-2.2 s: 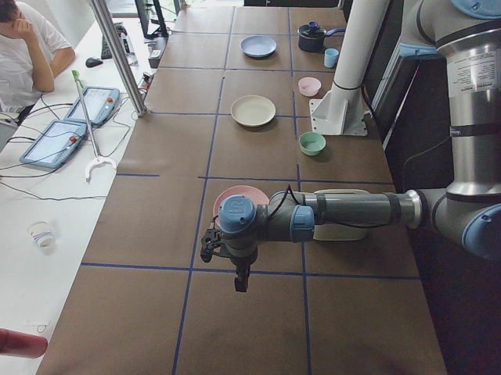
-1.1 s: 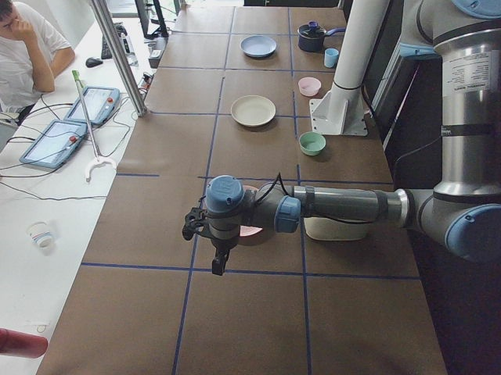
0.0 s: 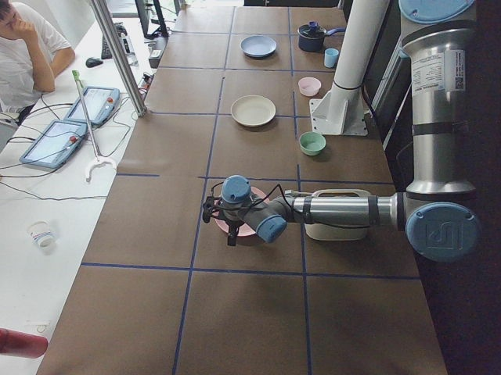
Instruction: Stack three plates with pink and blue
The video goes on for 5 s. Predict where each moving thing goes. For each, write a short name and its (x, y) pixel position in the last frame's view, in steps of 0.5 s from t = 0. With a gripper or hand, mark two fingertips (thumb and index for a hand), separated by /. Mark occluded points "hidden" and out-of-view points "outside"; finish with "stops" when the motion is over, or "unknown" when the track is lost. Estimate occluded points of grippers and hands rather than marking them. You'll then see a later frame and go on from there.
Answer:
pink plate: (241, 211) (241, 211) (241, 211) (238, 190) (235, 163) (244, 134) (252, 108) stops
left gripper: (231, 245)/(233, 239) (234, 248)/(236, 240) (235, 244)/(236, 239) (234, 224)/(235, 219) (234, 197)/(235, 192) (241, 159)/(242, 155) (248, 125)/(248, 122) (250, 126)/(250, 122) (251, 127)/(251, 123) (242, 153)/(242, 148) (225, 199)/(223, 194)

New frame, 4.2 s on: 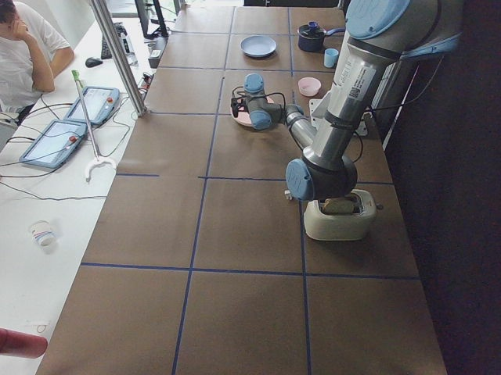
left gripper: (252, 127)/(252, 123) (235, 173)/(233, 168) (218, 219)/(215, 213) (215, 253)/(211, 247) (227, 273)/(223, 268) (239, 293)/(235, 289) (240, 295)/(236, 290) (240, 295)/(236, 290) (241, 296)/(237, 291) stops
right gripper: outside outside outside outside outside (260, 26)/(260, 22) (260, 32)/(260, 29) (260, 40)/(260, 36) (258, 40)/(258, 36) (256, 40)/(256, 37) (254, 41)/(254, 37)

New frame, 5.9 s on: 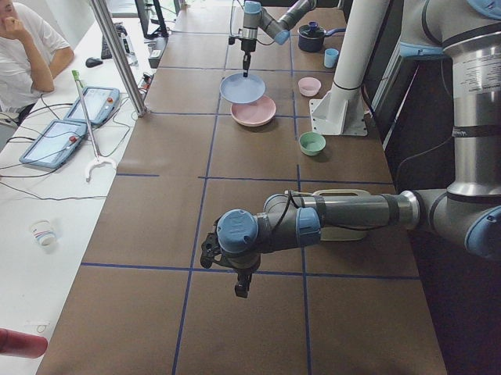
blue plate: (242, 88) (247, 97) (252, 105) stops
left gripper: (243, 297)/(240, 292) (243, 297)/(240, 292) (243, 297)/(240, 292) (239, 295)/(236, 291) (234, 293)/(231, 288) (230, 291)/(227, 286) (228, 290)/(225, 285) (229, 290)/(226, 286) stops
right gripper: (245, 77)/(246, 73) (249, 84)/(250, 81) (253, 91)/(254, 88) (249, 73)/(249, 69) (242, 47)/(240, 42) (235, 21)/(231, 14) outside outside outside outside outside
person's hand: (3, 25)/(6, 19) (5, 25)/(8, 18) (7, 24)/(10, 18) (11, 24)/(13, 18) (15, 25)/(17, 18) (19, 25)/(22, 19) (20, 25)/(23, 19) (16, 27)/(20, 21) (10, 30)/(15, 23) (5, 33)/(10, 26) (3, 34)/(8, 27)

